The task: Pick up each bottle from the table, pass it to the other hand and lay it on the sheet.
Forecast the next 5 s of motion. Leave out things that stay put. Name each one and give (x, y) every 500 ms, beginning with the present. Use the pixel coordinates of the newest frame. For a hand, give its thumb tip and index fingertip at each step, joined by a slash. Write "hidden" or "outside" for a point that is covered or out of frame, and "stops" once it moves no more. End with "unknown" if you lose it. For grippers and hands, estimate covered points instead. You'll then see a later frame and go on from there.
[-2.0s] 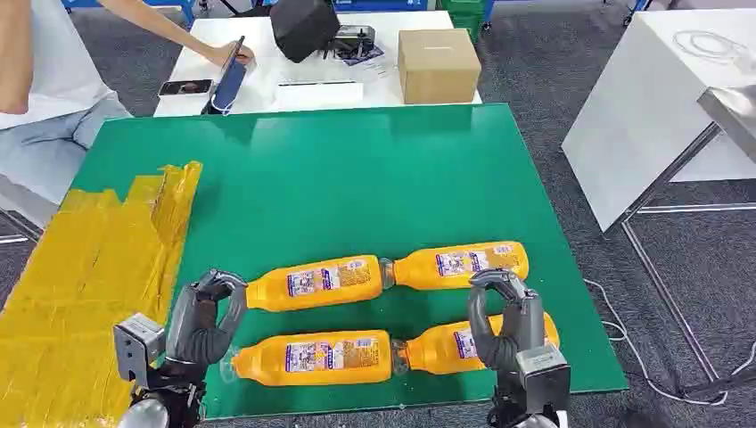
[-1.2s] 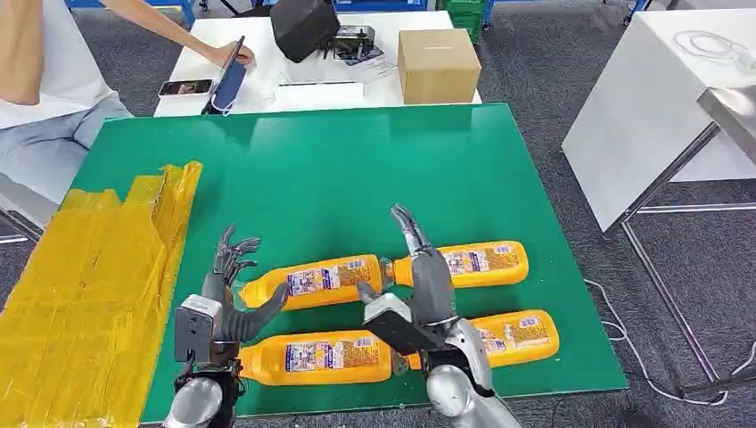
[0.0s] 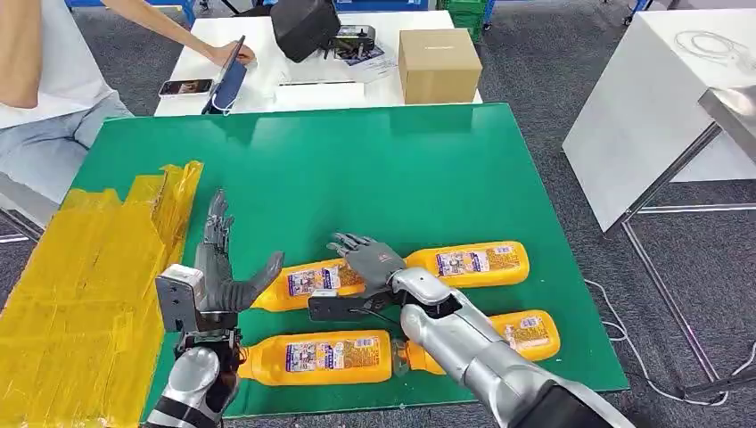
orange detergent bottle: (307, 285) (307, 285) (312, 264) (319, 237) (326, 211) (344, 193) (326, 207) (300, 222) (275, 236) (264, 245) (238, 241)
left robot hand: (280, 254)/(223, 194) (286, 249)/(230, 190) (280, 250)/(222, 193) (271, 253)/(210, 198) (263, 255)/(198, 202) (268, 255)/(215, 204) (289, 259)/(256, 201) (294, 260)/(266, 202) (293, 257)/(271, 209) (289, 255)/(280, 217) (272, 245)/(258, 214)
right robot hand: (334, 300)/(327, 245) (336, 300)/(334, 253) (344, 289)/(345, 240) (353, 274)/(357, 222) (362, 259)/(369, 205) (368, 258)/(385, 200) (348, 272)/(368, 215) (333, 283)/(347, 225) (316, 293)/(323, 233) (308, 298)/(312, 236) (300, 303)/(307, 230)

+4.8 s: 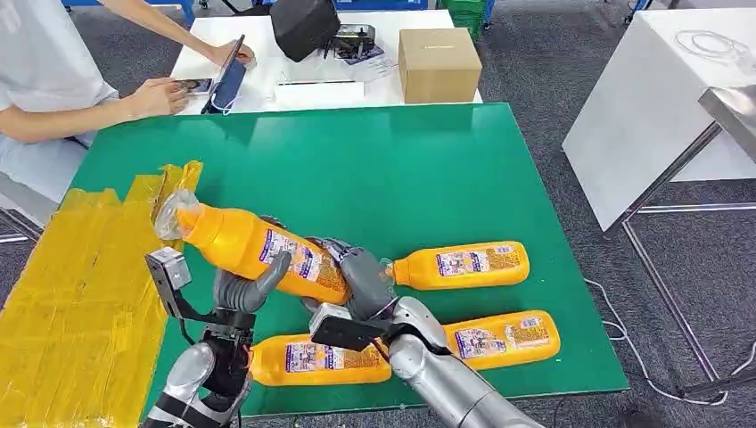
orange detergent bottle: (259, 248) (207, 231) (191, 226) (161, 250) (130, 274) (137, 278) (139, 282) stops
left robot hand: (287, 254)/(281, 222) (249, 231)/(222, 201) (227, 229)/(172, 197) (202, 255)/(161, 220) (177, 281)/(149, 242) (181, 286)/(160, 237) (176, 290)/(159, 236) (165, 290)/(139, 232) (174, 276)/(118, 218) (188, 269)/(127, 213) (194, 273)/(134, 218)
right robot hand: (304, 300)/(307, 239) (294, 307)/(307, 218) (318, 294)/(363, 193) (330, 293)/(387, 191) (343, 292)/(411, 189) (347, 290)/(414, 188) (341, 298)/(389, 199) (327, 318)/(339, 225) (315, 356)/(291, 278) (314, 381)/(273, 316) (327, 372)/(289, 310)
human hand on the left: (175, 79)/(188, 86) (175, 79)/(188, 86) (177, 83)/(198, 86) (176, 83)/(193, 88) (175, 83)/(187, 89) (175, 83)/(187, 89) (175, 83)/(187, 88) (176, 83)/(191, 88) (177, 83)/(199, 87) (173, 87)/(193, 89) (150, 106)/(166, 113)

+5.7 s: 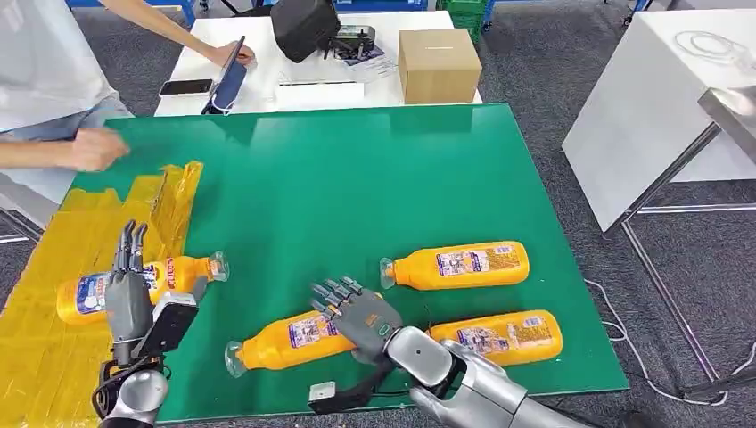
orange detergent bottle: (139, 285) (96, 304) (116, 187) (175, 98) (197, 93) stops
orange detergent bottle: (308, 337) (307, 331) (307, 324) (307, 310) (311, 300) (316, 279) (333, 243) (348, 209) (340, 196) (282, 238) (235, 270)
left robot hand: (203, 279)/(145, 225) (217, 276)/(164, 220) (227, 272)/(177, 214) (237, 267)/(187, 208) (240, 265)/(189, 206) (212, 254)/(165, 211) (196, 253)/(184, 228) (239, 274)/(243, 237) (279, 297)/(283, 246) (274, 295)/(284, 243) (270, 292)/(284, 241)
right robot hand: (345, 358)/(312, 303) (343, 346)/(323, 286) (344, 335)/(331, 275) (349, 326)/(338, 271) (357, 321)/(344, 268) (363, 306)/(355, 251) (370, 283)/(379, 227) (370, 262)/(397, 207) (354, 257)/(385, 203) (322, 287)/(335, 229) (295, 312)/(294, 249)
human hand on the left: (118, 134)/(129, 148) (79, 232)/(50, 262) (105, 179)/(112, 211) (168, 120)/(203, 143) (171, 103)/(189, 115) (163, 76)/(173, 86) (168, 82)/(180, 91) stops

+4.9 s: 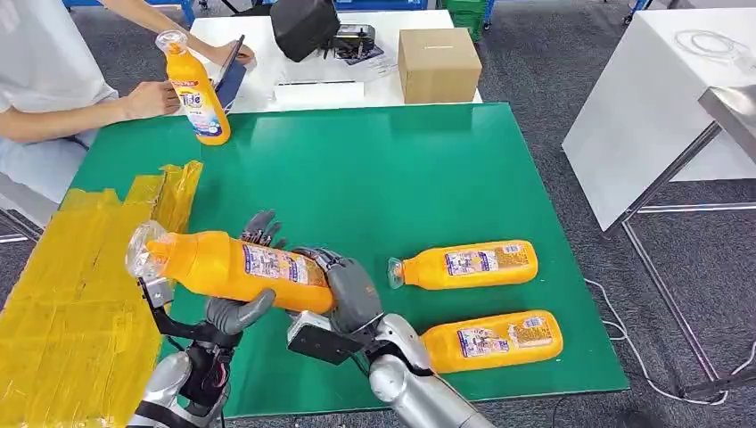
orange detergent bottle: (236, 271) (232, 269) (225, 264) (214, 256) (177, 247) (129, 274) (126, 300) (129, 311) (148, 297) (153, 303) (154, 306)
left robot hand: (270, 293)/(285, 241) (268, 289)/(283, 241) (262, 280)/(271, 238) (249, 273)/(247, 231) (202, 277)/(180, 217) (159, 302)/(150, 246) (159, 318)/(146, 271) (162, 322)/(147, 281) (173, 318)/(165, 268) (188, 310)/(168, 249) (201, 287)/(135, 220)
right robot hand: (295, 312)/(295, 249) (291, 312)/(290, 249) (284, 311)/(285, 247) (287, 306)/(297, 236) (334, 288)/(378, 195) (391, 276)/(456, 184) (406, 273)/(472, 182) (412, 272)/(478, 181) (411, 270)/(477, 179) (409, 270)/(473, 180) (400, 271)/(457, 184)

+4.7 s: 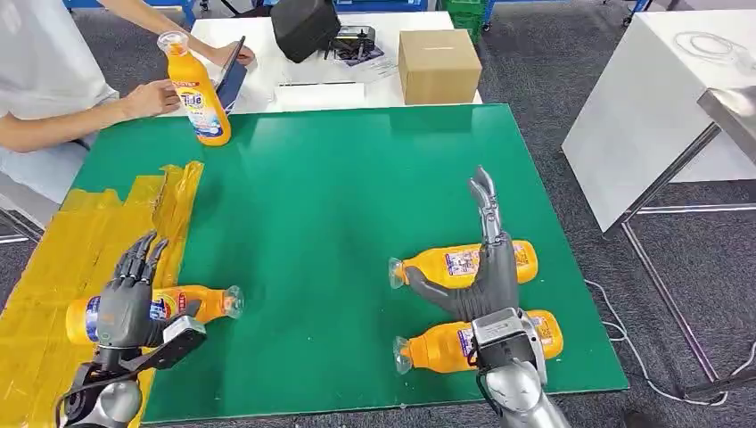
orange detergent bottle: (151, 312) (154, 305) (154, 302) (154, 301) (154, 300) (136, 307) (98, 318) (72, 264) (96, 109) (151, 98) (151, 98)
orange detergent bottle: (465, 265) (465, 265) (465, 265) (465, 265) (463, 263) (457, 260) (445, 249) (419, 217) (386, 208) (315, 223) (286, 242)
left robot hand: (196, 304)/(165, 240) (212, 296)/(149, 220) (234, 309)/(178, 222) (251, 316)/(198, 221) (259, 315)/(206, 217) (261, 314)/(215, 216) (270, 315)/(240, 220) (298, 310)/(285, 227) (313, 300)/(301, 221) (321, 293)/(303, 215) (317, 284)/(306, 203)
right robot hand: (408, 272)/(470, 181) (415, 276)/(447, 196) (447, 283)/(449, 216) (467, 285)/(469, 229) (471, 286)/(470, 237) (466, 284)/(463, 238) (454, 279)/(456, 230) (426, 260)/(445, 206) (384, 252)/(415, 205) (320, 273)/(347, 219) (305, 301)/(320, 238)
human hand on the left: (169, 80)/(180, 90) (165, 76)/(176, 84) (165, 78)/(177, 86) (167, 80)/(179, 89) (144, 100)/(157, 110) (110, 183)/(105, 207) (93, 279)/(58, 323) (75, 241)/(55, 280) (105, 128)/(138, 154) (143, 118)/(166, 150) (155, 90)/(178, 97)

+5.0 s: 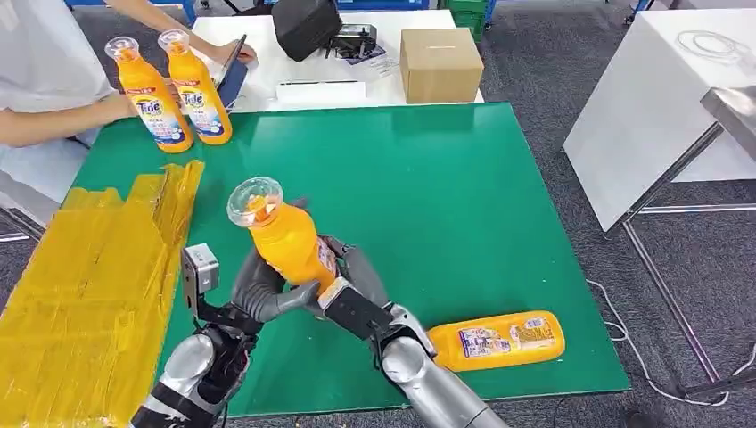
orange detergent bottle: (287, 240) (277, 251) (276, 252) (276, 252) (279, 251) (279, 244) (202, 239) (153, 259) (117, 287) (134, 292) (148, 295)
left robot hand: (318, 285)/(307, 203) (311, 279)/(296, 197) (310, 277)/(299, 205) (310, 274)/(308, 220) (313, 273)/(304, 226) (318, 265)/(283, 220) (251, 267)/(243, 211) (213, 281)/(207, 231) (183, 301)/(175, 258) (185, 309)/(185, 261) (196, 313)/(201, 260)
right robot hand: (307, 300)/(321, 236) (290, 305)/(312, 249) (287, 305)/(311, 252) (287, 305)/(311, 252) (287, 305)/(313, 253) (306, 296)/(332, 212) (371, 259)/(429, 174) (405, 251)/(478, 167) (427, 250)/(507, 169) stops

